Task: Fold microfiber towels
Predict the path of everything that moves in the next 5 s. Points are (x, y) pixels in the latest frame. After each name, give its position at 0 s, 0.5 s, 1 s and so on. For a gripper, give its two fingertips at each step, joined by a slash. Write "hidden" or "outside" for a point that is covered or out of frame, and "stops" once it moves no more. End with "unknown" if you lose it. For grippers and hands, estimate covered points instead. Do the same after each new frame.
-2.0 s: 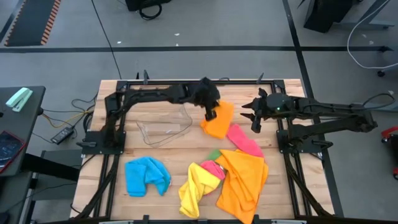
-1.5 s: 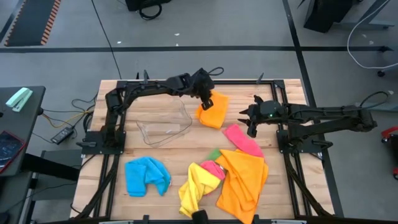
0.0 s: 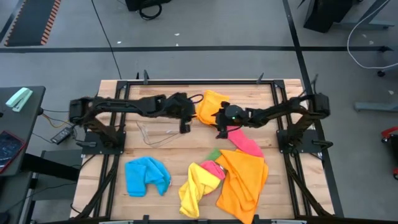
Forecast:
small orange microfiber towel: (211, 108) (212, 107) (212, 106) (213, 110) (213, 115) (214, 120) (214, 121) (214, 122) (218, 123) (221, 123) (222, 124)
robot's left gripper: (197, 115)/(197, 118) (194, 119)/(194, 121) (194, 119)/(194, 121) (198, 125)/(198, 128) (210, 125)/(209, 135) (213, 124)/(213, 135) (211, 125)/(211, 129) (210, 133)/(210, 133) (213, 127)/(213, 127) (214, 118)/(214, 119) (221, 114)/(221, 122)
robot's right gripper: (210, 124)/(211, 115) (208, 125)/(209, 116) (210, 121)/(211, 113) (216, 126)/(216, 126) (219, 129)/(219, 129) (216, 128)/(216, 127) (216, 129)/(216, 129) (218, 123)/(218, 118) (223, 131)/(223, 126) (224, 131)/(225, 127) (225, 135)/(225, 131)

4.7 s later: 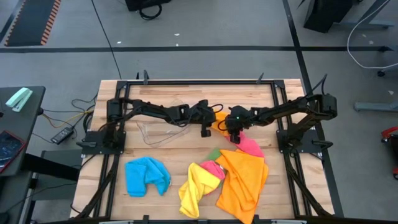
small orange microfiber towel: (221, 123) (222, 124) (221, 124) (221, 124) (221, 122) (221, 121) (220, 120) (219, 117) (218, 114) (217, 112) (215, 116)
robot's left gripper: (217, 117)/(217, 120) (220, 111)/(221, 121) (217, 114)/(218, 121) (216, 115)/(217, 121) (215, 114)/(216, 120) (217, 115)/(217, 120) (213, 118)/(213, 122) (207, 120)/(207, 124) (199, 120)/(200, 125) (200, 124)/(201, 128) (204, 126)/(204, 131)
robot's right gripper: (225, 133)/(225, 129) (226, 133)/(226, 129) (227, 127)/(227, 123) (222, 126)/(223, 121) (227, 121)/(228, 117) (228, 117)/(229, 113) (220, 129)/(220, 124) (220, 133)/(219, 122) (220, 126)/(219, 115) (220, 118)/(219, 113) (221, 119)/(221, 119)

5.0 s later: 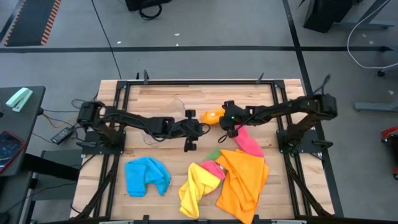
small orange microfiber towel: (215, 116) (218, 124) (218, 126) (218, 125) (221, 123) (224, 123) (224, 125) (223, 126) (223, 133) (222, 134) (217, 132)
robot's left gripper: (204, 126)/(204, 131) (214, 122)/(214, 133) (212, 126)/(212, 135) (212, 127)/(212, 129) (214, 121)/(215, 122) (216, 121)/(217, 122) (217, 120)/(218, 122) (217, 118)/(217, 120) (215, 125)/(215, 131) (215, 130)/(215, 136) (224, 132)/(221, 137)
robot's right gripper: (221, 119)/(221, 119) (220, 125)/(220, 124) (216, 132)/(215, 132) (220, 132)/(219, 127) (227, 128)/(227, 119) (235, 124)/(237, 115) (231, 127)/(233, 118) (228, 126)/(230, 117) (228, 128)/(228, 127) (228, 127)/(228, 127) (224, 124)/(224, 124)

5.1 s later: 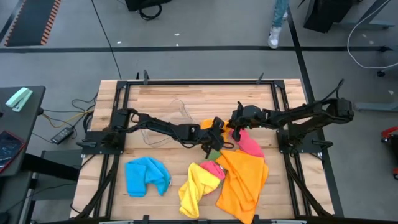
small orange microfiber towel: (216, 131) (214, 131) (212, 130) (210, 128) (218, 118) (232, 105) (229, 108) (221, 115) (215, 121) stops
robot's left gripper: (225, 132)/(223, 137) (226, 133)/(223, 137) (223, 136)/(219, 138) (224, 131)/(222, 134) (220, 126)/(219, 128) (215, 129)/(215, 130) (213, 135)/(213, 136) (211, 140)/(211, 140) stops
robot's right gripper: (223, 125)/(223, 124) (222, 126)/(222, 125) (222, 131)/(222, 130) (221, 127)/(221, 127) (224, 113)/(225, 112) (242, 96)/(242, 96) (222, 114)/(222, 114) (219, 131)/(218, 130) (222, 128)/(222, 122) (224, 120)/(224, 119) (225, 116)/(225, 115)

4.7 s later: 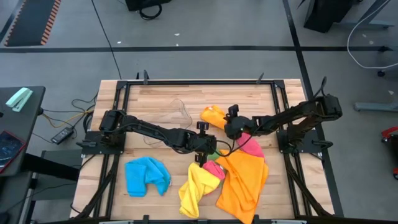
small orange microfiber towel: (215, 118) (217, 118) (220, 118) (220, 118) (220, 118) (220, 117) (220, 116) (222, 116) (223, 111) (219, 116) (220, 117)
robot's left gripper: (211, 139)/(211, 140) (211, 139)/(211, 140) (211, 139)/(211, 140) (211, 140)/(211, 141) (211, 140)/(211, 141) (209, 141)/(209, 141) (206, 141)/(206, 143) (206, 145)/(206, 146) (203, 152)/(203, 152) (199, 152)/(199, 153) (181, 129)/(181, 129)
robot's right gripper: (224, 118)/(224, 118) (227, 118)/(226, 117) (230, 121)/(229, 120) (231, 121)/(229, 117) (233, 120)/(233, 115) (225, 114)/(227, 106) (222, 115)/(226, 108) (224, 114)/(224, 113) (225, 107)/(225, 107) (220, 113)/(220, 113) (219, 115)/(219, 115)

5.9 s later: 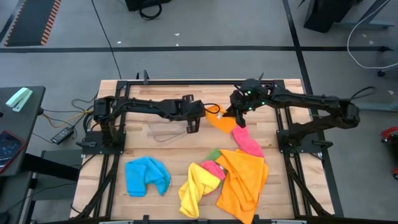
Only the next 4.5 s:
small orange microfiber towel: (221, 118) (226, 117) (217, 115) (205, 111) (189, 112) (178, 115) (177, 119) (178, 121) stops
clear plastic container: (173, 120) (189, 116) stops
robot's left gripper: (198, 114)/(198, 114) (206, 110)/(206, 110) (193, 115)/(193, 116) (183, 119)/(183, 119) (174, 118)/(174, 119) (161, 112)/(162, 113) (159, 115)/(160, 116) stops
robot's right gripper: (223, 116)/(223, 115) (228, 114)/(228, 113) (216, 113)/(216, 112) (207, 108)/(207, 108) (191, 108)/(191, 108) (180, 111)/(180, 110) (178, 118)/(178, 118) (182, 119)/(182, 119) (181, 120)/(181, 120) (180, 123)/(180, 123)

